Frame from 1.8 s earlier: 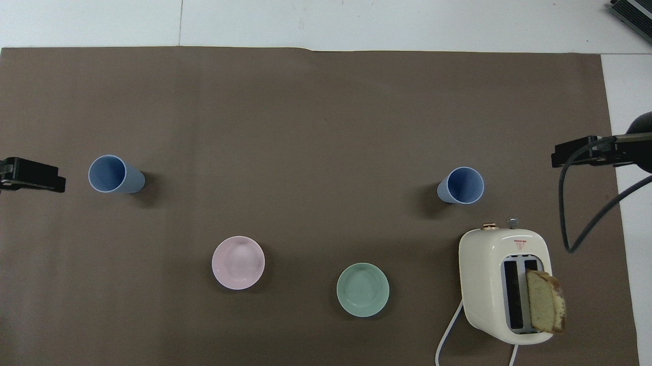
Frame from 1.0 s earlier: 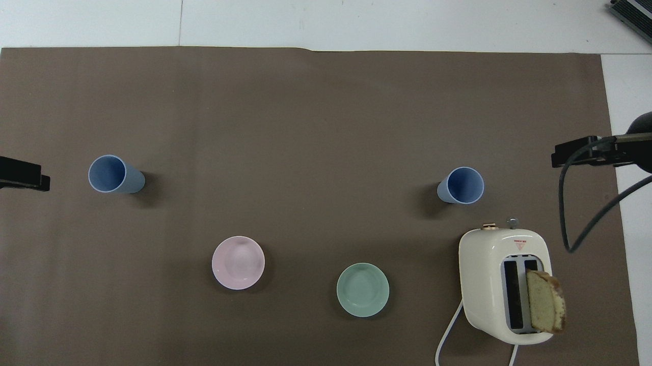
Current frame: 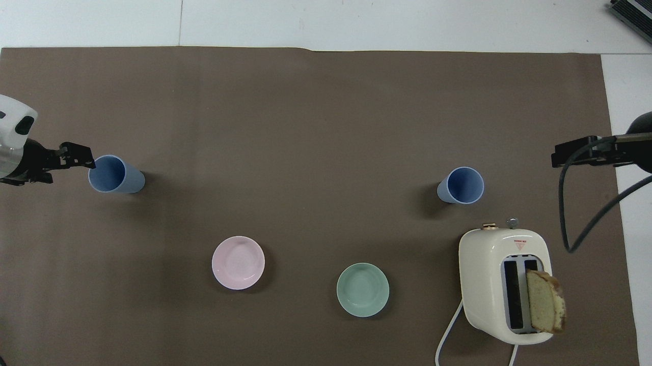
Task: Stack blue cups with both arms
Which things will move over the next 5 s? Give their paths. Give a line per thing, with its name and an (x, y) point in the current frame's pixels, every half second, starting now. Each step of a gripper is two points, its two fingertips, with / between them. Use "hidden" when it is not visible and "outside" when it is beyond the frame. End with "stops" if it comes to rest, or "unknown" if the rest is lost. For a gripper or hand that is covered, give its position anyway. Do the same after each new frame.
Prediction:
blue cup: (116, 175) (116, 175) (113, 167) (126, 139) (233, 151) (287, 165) (312, 173) stops
robot's left gripper: (74, 160)/(30, 173) (95, 165)/(56, 178) (83, 169)/(78, 170) (79, 143)/(77, 144) (197, 147)/(195, 149) (274, 168)/(272, 168) (293, 174)/(291, 175) (298, 168)/(273, 179) (254, 148)/(213, 164) (162, 151)/(112, 159) (89, 165)/(32, 165)
robot's right gripper: (614, 160)/(556, 161) (614, 160)/(556, 161) (614, 160)/(556, 161) (614, 160)/(556, 161) (614, 160)/(556, 161) (614, 160)/(556, 161) (614, 160)/(556, 161) (614, 160)/(556, 161) (614, 160)/(556, 161) (624, 161)/(567, 160) (569, 166)/(521, 165)

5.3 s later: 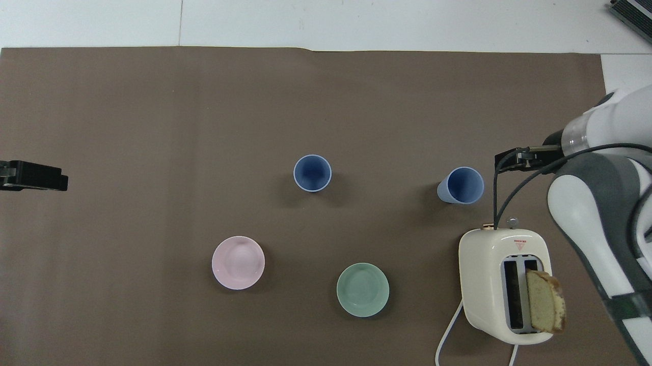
blue cup: (461, 186) (461, 186) (461, 186) (460, 185) (454, 175) (428, 152) (358, 149) (324, 154) (313, 163) (313, 166) (312, 169)
robot's left gripper: (56, 179)/outside (53, 193)/outside stops
robot's right gripper: (539, 169)/(496, 168) (510, 173)/(471, 173) (496, 181)/(460, 183) (484, 180)/(469, 181) (477, 176)/(475, 176) (454, 154)/(452, 154) (381, 152)/(378, 152) (347, 155)/(345, 154) (336, 163)/(333, 162) (336, 165)/(334, 165) (335, 169)/(333, 168)

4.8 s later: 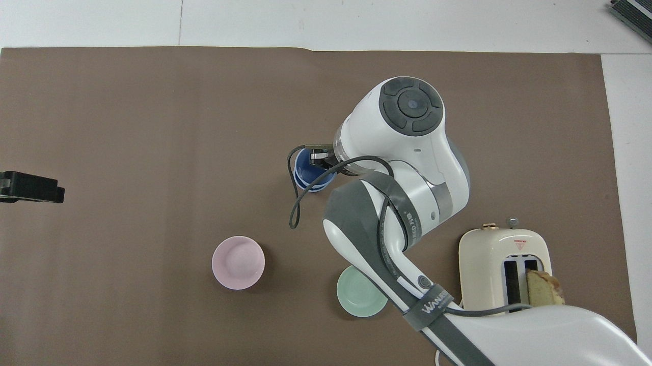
robot's right gripper: (336, 169)/(333, 169) (332, 170)/(330, 170) (334, 171)/(327, 171) (343, 170)/(321, 168) (396, 146)/(354, 138) (456, 138)/(411, 131) (524, 137)/(472, 136) (592, 148)/(532, 149) (650, 160)/(586, 161) (645, 158)/(582, 159) (633, 161)/(571, 161)

